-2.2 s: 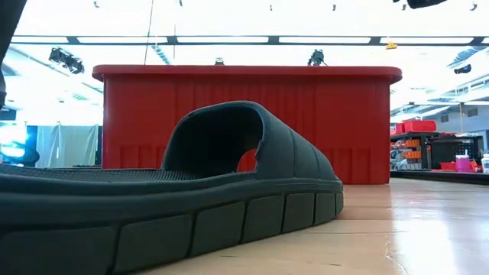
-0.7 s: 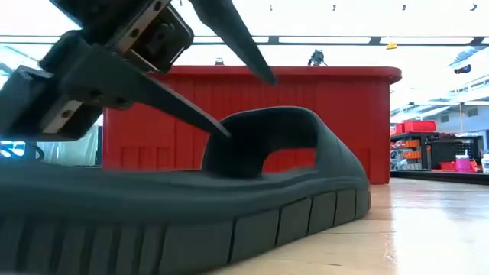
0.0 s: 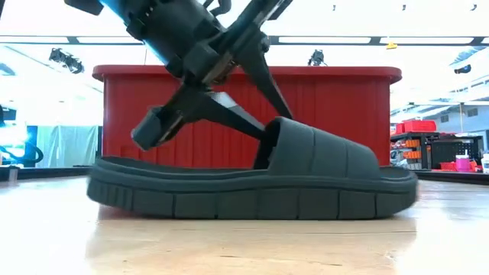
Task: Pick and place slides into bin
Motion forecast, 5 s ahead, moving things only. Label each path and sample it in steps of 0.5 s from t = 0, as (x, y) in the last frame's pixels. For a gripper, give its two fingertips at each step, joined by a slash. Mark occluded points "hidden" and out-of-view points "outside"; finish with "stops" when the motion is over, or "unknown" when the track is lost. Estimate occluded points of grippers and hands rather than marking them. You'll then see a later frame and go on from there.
black slide sandal: (256, 177) (258, 11) hidden hidden hidden hidden hidden hidden hidden hidden hidden
left gripper: (280, 146)/(296, 128) outside (258, 79)/(264, 71) (263, 96)/(268, 90) (278, 98)/(285, 91) (290, 62)/(288, 58) (283, 15)/(275, 16) outside outside outside outside
right gripper: outside outside (397, 14)/(392, 5) (385, 24)/(380, 16) outside outside outside outside outside outside outside

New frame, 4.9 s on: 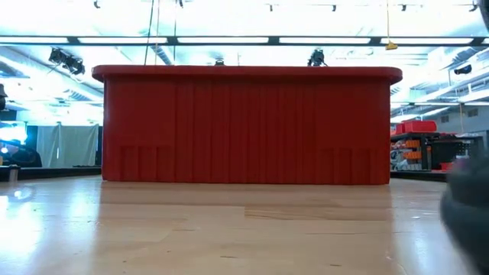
black slide sandal: (474, 214) (345, 87) hidden hidden hidden hidden hidden hidden hidden hidden hidden
right gripper: outside (299, 22)/(300, 15) (248, 61)/(247, 53) (216, 95)/(210, 83) (219, 105)/(208, 90) outside outside outside (395, 34)/(400, 20) (397, 20)/(402, 5) outside

